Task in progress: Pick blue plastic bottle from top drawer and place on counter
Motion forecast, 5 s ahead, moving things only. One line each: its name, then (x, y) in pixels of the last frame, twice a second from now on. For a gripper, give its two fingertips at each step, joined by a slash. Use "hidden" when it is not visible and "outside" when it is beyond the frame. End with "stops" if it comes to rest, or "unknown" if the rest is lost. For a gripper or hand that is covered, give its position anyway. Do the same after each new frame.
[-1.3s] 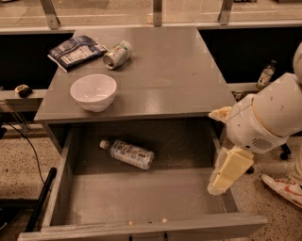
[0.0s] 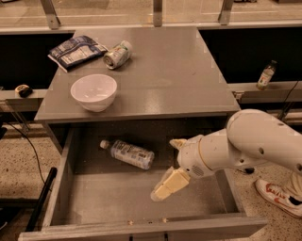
blue-labelled plastic bottle: (129, 153) (129, 153) (129, 153) (129, 153) (129, 153) (129, 153) (129, 152) (131, 152) (136, 155) (141, 157) (148, 158)
white gripper with yellow fingers: (170, 142)/(154, 197) (166, 136)/(148, 191) (156, 136)/(136, 188) (145, 135)/(125, 183) (143, 136)/(122, 181) (143, 141)/(124, 178) (142, 145)/(126, 172) (143, 147)/(130, 169) (148, 148)/(138, 172) (153, 149)/(146, 174) (161, 147)/(154, 175)

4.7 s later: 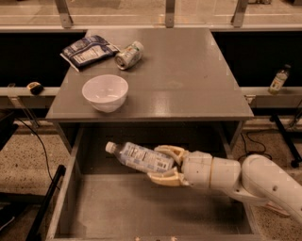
blue-labelled plastic bottle: (143, 158) (151, 157) (159, 157) (182, 141) (205, 126) (208, 105) (199, 92) (187, 85) (178, 86) (169, 86) (166, 87)
white gripper with yellow fingers: (155, 149)/(148, 175) (164, 147)/(157, 175) (172, 145)/(166, 176) (195, 129)/(189, 158) (219, 114)/(213, 141) (222, 96)/(212, 118) (213, 83)/(202, 101) (200, 75)/(188, 94) (195, 73)/(177, 98) (189, 70)/(167, 102) (195, 70)/(170, 107)

